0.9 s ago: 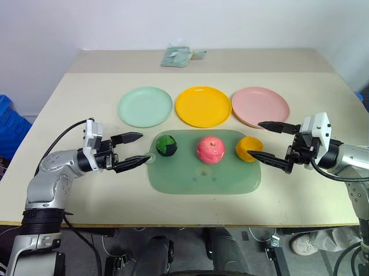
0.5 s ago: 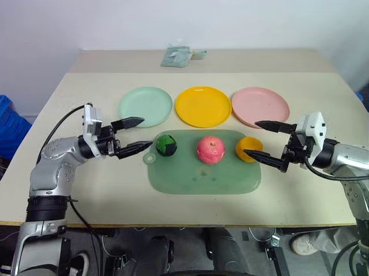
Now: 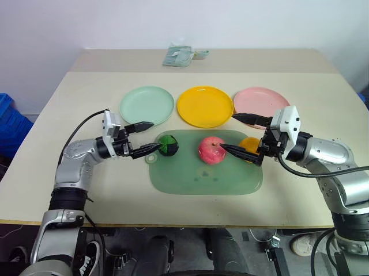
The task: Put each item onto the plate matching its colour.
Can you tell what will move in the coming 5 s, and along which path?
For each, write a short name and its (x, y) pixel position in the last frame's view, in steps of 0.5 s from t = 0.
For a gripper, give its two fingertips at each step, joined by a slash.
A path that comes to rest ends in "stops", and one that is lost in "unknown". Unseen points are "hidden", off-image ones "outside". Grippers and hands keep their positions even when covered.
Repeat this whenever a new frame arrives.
green and black ball: (167, 145) (167, 145) (166, 145) (166, 143) (166, 143) (154, 105) (138, 103) (130, 111) stops
pink apple: (211, 150) (211, 150) (211, 150) (211, 150) (211, 150) (211, 150) (211, 150) (211, 150) (211, 150) (211, 146) (253, 107)
left gripper: (154, 124)/(163, 144) (167, 128)/(177, 147) (171, 132)/(177, 148) (172, 131)/(178, 146) (173, 132)/(178, 146) (155, 94)/(166, 103) (136, 90)/(151, 88) (153, 98)/(163, 112) (163, 124)/(165, 146) (167, 128)/(170, 150) (166, 118)/(173, 139)
right gripper: (231, 116)/(219, 144) (227, 124)/(216, 151) (227, 122)/(216, 149) (227, 120)/(215, 147) (227, 118)/(215, 145) (227, 110)/(213, 137) (223, 100)/(207, 124) (217, 114)/(203, 135) (213, 129)/(203, 150) (213, 131)/(203, 151) (253, 99)/(242, 110)

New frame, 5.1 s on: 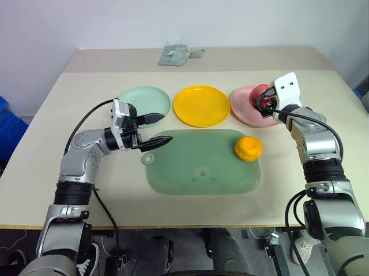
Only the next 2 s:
pink apple: (263, 98) (261, 112) stops
yellow-orange fruit: (249, 149) (249, 149) (249, 149) (247, 144) (201, 96)
left gripper: (165, 116)/(174, 137) (161, 118)/(167, 140) (167, 126)/(170, 149) (165, 122)/(171, 144) (150, 109)/(165, 125)
right gripper: (262, 91)/(252, 99) (250, 87)/(232, 102) (253, 132)/(243, 151) (251, 133)/(240, 152) (204, 90)/(191, 102)

